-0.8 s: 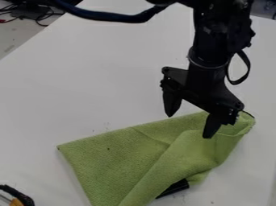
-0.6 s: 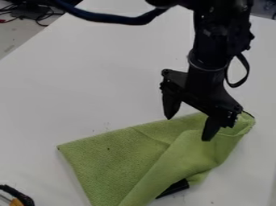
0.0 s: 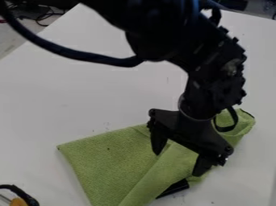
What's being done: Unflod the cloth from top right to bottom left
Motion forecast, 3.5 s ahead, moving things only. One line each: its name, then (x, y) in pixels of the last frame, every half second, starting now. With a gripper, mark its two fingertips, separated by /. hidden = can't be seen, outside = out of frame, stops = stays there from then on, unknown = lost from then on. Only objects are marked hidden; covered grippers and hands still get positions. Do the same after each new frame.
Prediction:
green cloth with black tabs: (152, 158) (152, 158) (152, 158) (154, 156) (164, 139) (167, 124) (165, 126) (164, 130)
black robot gripper: (157, 155)/(196, 175) (155, 161)/(188, 179) (160, 154)/(186, 168) (177, 126)/(191, 135) (162, 86)/(172, 92) (142, 63)/(150, 69) (133, 60)/(146, 70) (126, 58)/(146, 73)

